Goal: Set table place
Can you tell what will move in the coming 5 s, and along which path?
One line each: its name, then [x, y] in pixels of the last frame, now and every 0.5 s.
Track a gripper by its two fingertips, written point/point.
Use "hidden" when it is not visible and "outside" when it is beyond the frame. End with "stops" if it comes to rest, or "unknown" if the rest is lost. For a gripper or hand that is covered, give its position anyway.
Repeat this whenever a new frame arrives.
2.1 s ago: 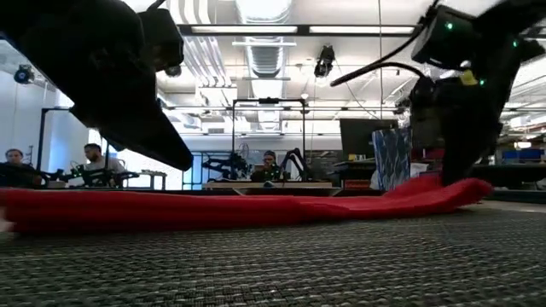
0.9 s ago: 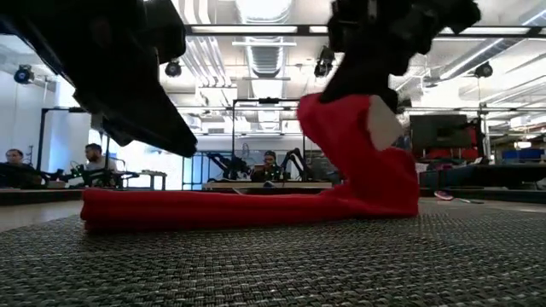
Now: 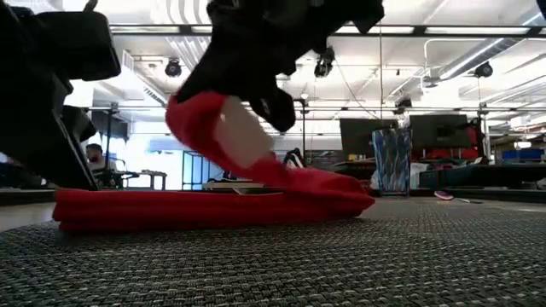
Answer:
red cloth napkin: [218, 189] [206, 186] [204, 193] [200, 200] [200, 200] [183, 206] [176, 211] [173, 214] [162, 217] [142, 219] [115, 219]
dark woven placemat: [282, 252] [282, 252] [282, 252] [282, 252] [282, 252] [279, 252] [277, 252] [275, 252] [270, 252] [262, 252] [252, 252]
left gripper: [84, 209]/[99, 203] [75, 217]/[92, 208] [73, 218]/[90, 209] [70, 219]/[87, 210] [124, 146]/[133, 140] [80, 183]/[97, 176] [82, 200]/[99, 195] [107, 190]/[122, 187] [99, 202]/[118, 200] [75, 169]/[112, 162] [41, 107]/[104, 92]
right gripper: [174, 98]/[179, 104] [136, 79]/[142, 85] [124, 103]/[137, 117] [112, 112]/[137, 139] [193, 96]/[197, 123] [242, 160]/[247, 174] [241, 182]/[249, 187] [243, 177]/[251, 182] [262, 197]/[273, 202] [289, 179]/[299, 184] [322, 136]/[328, 142]

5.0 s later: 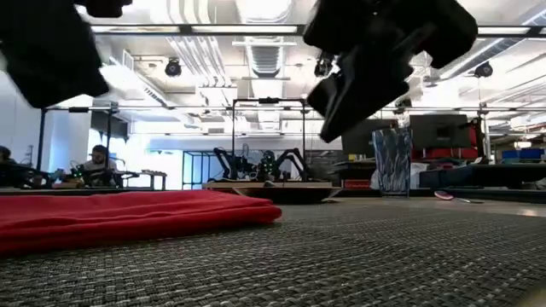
red cloth napkin: [115, 219] [115, 219] [123, 220] [126, 221] [113, 215] [90, 205] [68, 208] [61, 212] [61, 214] [58, 219] [78, 232]
dark woven placemat: [252, 252] [252, 252] [253, 252] [254, 252] [242, 250] [222, 246] [222, 244] [222, 244] [222, 244] [218, 244] [263, 251]
left gripper: [41, 107]/[104, 92] [88, 182]/[95, 179] [91, 206]/[100, 202] [94, 211]/[105, 206] [85, 202]/[96, 198] [73, 188]/[82, 184] [43, 194]/[51, 189] [20, 190]/[30, 187] outside outside [15, 201]/[26, 196]
right gripper: [322, 136]/[328, 142] [357, 212]/[370, 216] [353, 211]/[368, 217] [352, 210]/[365, 217] [350, 209]/[360, 215] [346, 207]/[353, 211] [364, 207]/[370, 210] [363, 207]/[369, 210] [299, 156]/[304, 161] [206, 214]/[211, 218] [182, 207]/[188, 212]

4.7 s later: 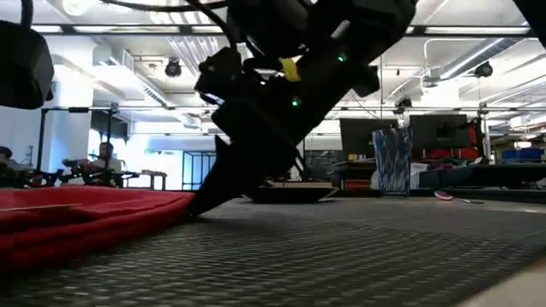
red cloth napkin: [58, 223] [89, 234] [108, 233] [109, 226] [107, 227] [112, 228] [101, 222] [84, 215] stops
dark woven placemat: [235, 247] [274, 252] [280, 252] [273, 246] [274, 249] [280, 252] [276, 251] [269, 248] [271, 249] stops
right gripper: [185, 212]/[190, 217] [187, 205]/[194, 209] [215, 201]/[222, 205] [209, 200]/[217, 204] [254, 180]/[261, 184] [334, 195]/[342, 198] [361, 197]/[370, 200] [373, 184]/[380, 187] [404, 204]/[413, 207] [406, 207]/[417, 211] [396, 153]/[402, 156]

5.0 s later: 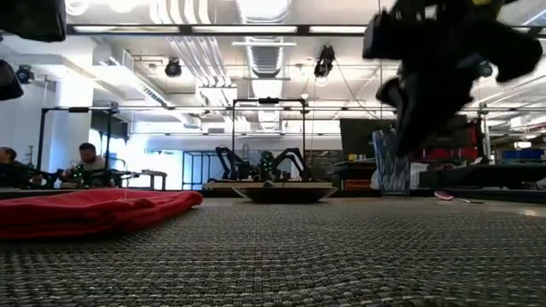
right gripper: [396, 153]/[403, 156] [387, 147]/[394, 150] [378, 157]/[384, 160] [373, 159]/[379, 163] [374, 161]/[380, 164] [376, 163]/[382, 166] stops

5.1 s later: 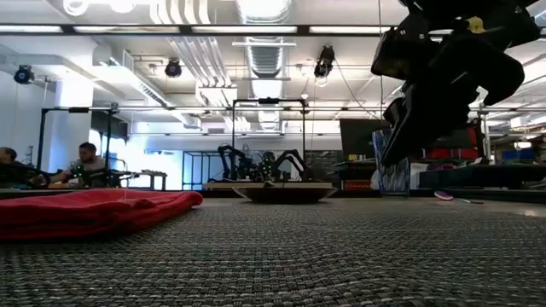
iridescent metal fork: hidden hidden hidden hidden hidden hidden [67, 106] [71, 138] [78, 199] [81, 202] [84, 200]
left gripper: outside outside outside outside outside outside [76, 114]/[85, 112] [90, 142]/[100, 140] [116, 195]/[128, 193] [115, 198]/[127, 197] [112, 197]/[125, 197]
right gripper: [380, 164]/[386, 167] [380, 163]/[386, 167] [379, 163]/[385, 166] [378, 163]/[384, 166] [378, 162]/[384, 166] [377, 160]/[383, 164] [376, 159]/[382, 162] [374, 157]/[380, 160] stops

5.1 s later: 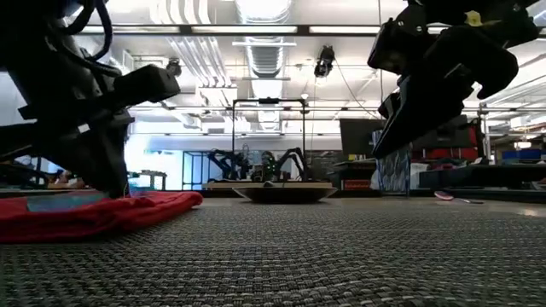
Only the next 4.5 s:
iridescent metal fork: [85, 200] [82, 198] [82, 198] [82, 198] [82, 198] [85, 197] [91, 197] [96, 196] stops
left gripper: [112, 197]/[125, 197] [99, 186]/[127, 173] [103, 177]/[117, 171] [186, 141]/[191, 138] [201, 173]/[206, 170] [202, 190]/[207, 186] [205, 187]/[211, 183] [209, 184]/[214, 180] [211, 183]/[216, 178] [213, 181]/[219, 176]
right gripper: [371, 155]/[377, 159] [372, 156]/[378, 159] [378, 147]/[384, 150] [410, 150]/[417, 153] [422, 187]/[432, 190] outside outside outside outside outside

